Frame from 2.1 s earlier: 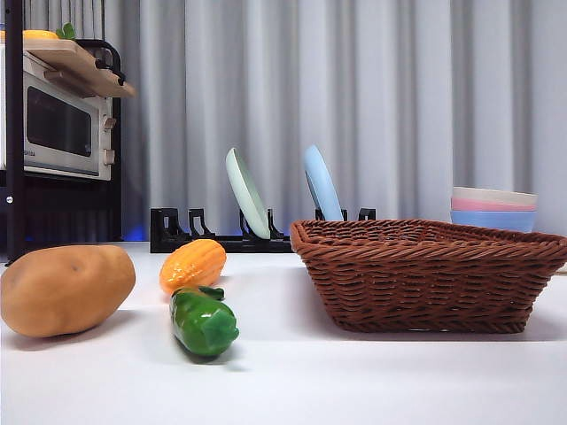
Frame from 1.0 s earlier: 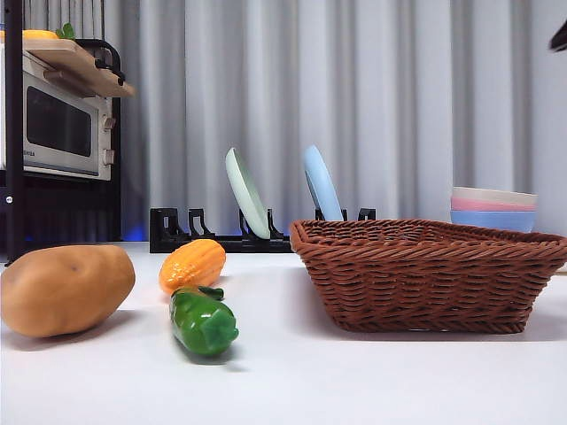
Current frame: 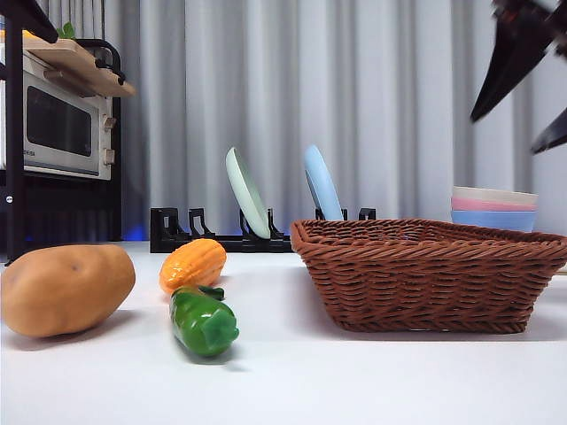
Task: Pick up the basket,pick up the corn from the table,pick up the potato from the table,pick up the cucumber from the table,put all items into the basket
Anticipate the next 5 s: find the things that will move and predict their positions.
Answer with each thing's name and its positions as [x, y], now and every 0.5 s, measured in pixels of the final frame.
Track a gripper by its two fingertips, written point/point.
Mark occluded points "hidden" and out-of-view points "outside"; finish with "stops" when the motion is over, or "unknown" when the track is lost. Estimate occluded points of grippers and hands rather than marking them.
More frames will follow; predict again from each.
brown wicker basket: [429, 274] [430, 274] [436, 265] [444, 227] [451, 202] [423, 182] [367, 150] [354, 140] [364, 142] [386, 144] [394, 145]
orange-yellow corn cob: [193, 267] [193, 267] [193, 267] [193, 267] [193, 267] [230, 181] [301, 40] [338, 107] [364, 131] [392, 134] [401, 135]
left gripper: [7, 78]/[56, 41] [3, 86]/[51, 49] [19, 106]/[70, 70] [100, 188]/[159, 157] [163, 250]/[220, 246] [213, 171]/[256, 170] [273, 39]/[327, 23] [301, 102]/[366, 96] outside [34, 138]/[117, 128] [41, 269]/[122, 274]
right gripper: [472, 120]/[532, 151] [449, 206]/[498, 226] [467, 234]/[476, 236] [474, 182]/[482, 184] [482, 156]/[490, 158] [455, 140]/[462, 143] [399, 114]/[407, 118] [389, 102]/[398, 105] [396, 106]/[404, 109] [414, 112]/[422, 115] [423, 113]/[431, 117]

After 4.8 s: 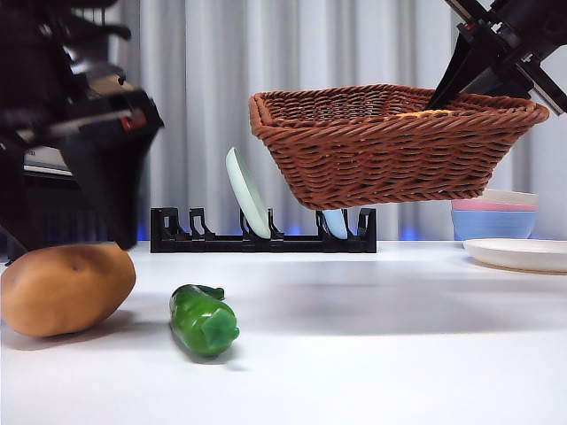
brown wicker basket: [394, 145] [394, 145] [389, 145] [368, 151] [358, 154] [357, 150] [384, 146] [407, 147] [406, 149] stops
orange-yellow corn cob: [400, 135] [401, 135] [397, 135] [387, 138] [382, 140] [378, 139] [392, 143] [410, 145] stops
tan potato: [67, 290] [68, 282] [130, 3] [232, 73] [300, 121] [303, 120] [329, 123] [353, 127] [351, 127] [351, 127] [346, 126]
green cucumber: [203, 320] [203, 320] [203, 320] [203, 320] [203, 320] [203, 320] [203, 320] [201, 320] [186, 296] [172, 148] [164, 55]
left gripper: [43, 259]/[128, 248] [40, 282]/[115, 305] outside outside [264, 128]/[349, 106] outside [55, 166]/[147, 166] [124, 266]/[225, 263] [144, 305]/[236, 311] [132, 164]/[195, 173] [124, 75]/[168, 87]
right gripper: [423, 113]/[431, 117] [422, 113]/[430, 117] [417, 112]/[425, 116] [399, 113]/[407, 117] [389, 113]/[397, 117] [390, 112]/[398, 115] [416, 112]/[424, 116] [439, 114]/[447, 118] [437, 116]/[445, 120] [437, 117]/[445, 120] [433, 117]/[441, 120]

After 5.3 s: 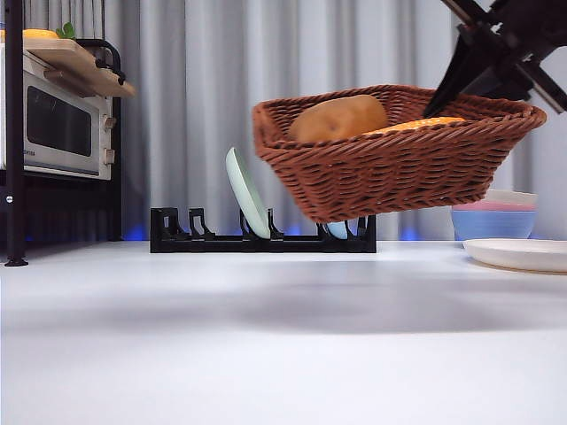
brown wicker basket: [394, 151] [357, 154] [347, 156] [345, 225] [344, 272] stops
orange-yellow corn cob: [402, 144] [371, 139] [362, 140] hidden hidden hidden hidden hidden hidden hidden hidden
tan potato: [338, 126] [296, 121] [288, 124] [300, 198] [306, 247] stops
left gripper: outside [244, 108]/[273, 106] [233, 105]/[283, 96] outside outside outside outside outside outside outside outside
right gripper: [424, 116]/[432, 120] [389, 111]/[397, 114] [380, 111]/[388, 115] [391, 185]/[400, 188] [392, 192]/[436, 210] [416, 86]/[464, 107] outside outside outside outside outside

